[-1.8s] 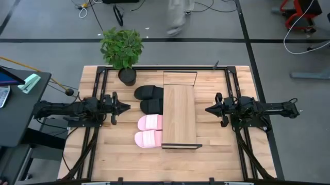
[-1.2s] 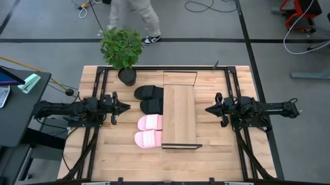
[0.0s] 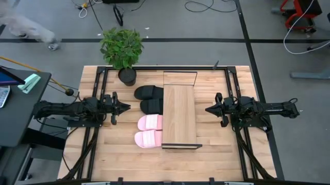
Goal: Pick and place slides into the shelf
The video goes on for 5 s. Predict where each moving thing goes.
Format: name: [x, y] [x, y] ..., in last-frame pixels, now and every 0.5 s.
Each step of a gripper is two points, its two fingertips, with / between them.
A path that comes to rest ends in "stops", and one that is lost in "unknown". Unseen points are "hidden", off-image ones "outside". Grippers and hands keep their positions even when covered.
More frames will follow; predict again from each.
robot's left gripper: [131, 106]/[131, 108] [131, 106]/[131, 108] [131, 106]/[131, 108] [131, 106]/[131, 108] [131, 106]/[131, 108] [131, 106]/[131, 108] [131, 106]/[131, 108] [131, 106]/[131, 108] [130, 104]/[130, 106] [128, 97]/[128, 100] [133, 96]/[134, 98]

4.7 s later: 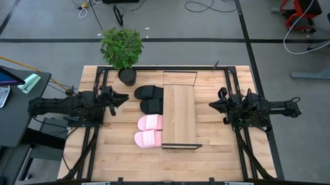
robot's left gripper: [129, 95]/[129, 98] [135, 96]/[136, 98] [135, 96]/[136, 96] [134, 94]/[134, 95] [132, 94]/[134, 95] [135, 91]/[139, 93] [138, 93]/[142, 94] [140, 93]/[145, 93] [142, 93]/[147, 94] [143, 93]/[148, 94] [144, 92]/[149, 93]
robot's right gripper: [209, 105]/[209, 104] [203, 108]/[202, 106] [201, 109]/[201, 107] stops

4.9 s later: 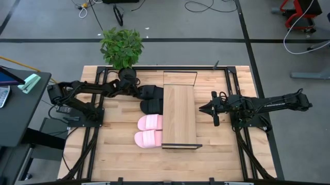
black slide sandal: [153, 93] [154, 92] [154, 92] [154, 92] [145, 92] [140, 89] [138, 87] [151, 89] [161, 89] [169, 88] [174, 88]
robot's left gripper: [144, 92]/[149, 93] [146, 93]/[150, 93] [148, 93]/[149, 93] [147, 93]/[147, 93] [139, 92]/[139, 92] [133, 90]/[134, 90] [133, 88]/[133, 88] [143, 91]/[143, 91] [153, 89]/[153, 89] [157, 88]/[157, 88] [169, 88]/[169, 88]
robot's right gripper: [199, 110]/[199, 108] [199, 111]/[199, 109] [199, 111]/[199, 109] [199, 111]/[199, 109] [199, 111]/[199, 109] [199, 111]/[199, 109] [199, 111]/[199, 109] [198, 111]/[198, 109] [198, 111]/[198, 109] [198, 102]/[199, 102] [198, 102]/[198, 101]

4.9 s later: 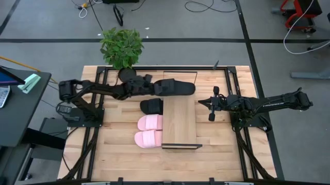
robot's left gripper: [167, 88]/[167, 88] [169, 88]/[169, 88] [168, 87]/[169, 87] [168, 87]/[168, 87] [168, 88]/[168, 88] [167, 89]/[168, 89] [167, 89]/[168, 89] [166, 89]/[168, 89] [165, 90]/[169, 90] [167, 91]/[171, 92] [167, 93]/[170, 94]

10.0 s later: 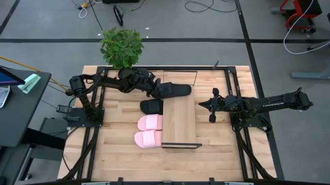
robot's left gripper: [165, 93]/[168, 91] [165, 92]/[166, 92] [166, 93]/[166, 93] [165, 93]/[167, 92] [165, 90]/[168, 89] [165, 87]/[168, 86] [164, 85]/[166, 84] [160, 86]/[163, 85] [160, 82]/[163, 83] [156, 80]/[160, 83] [141, 97]/[146, 100]

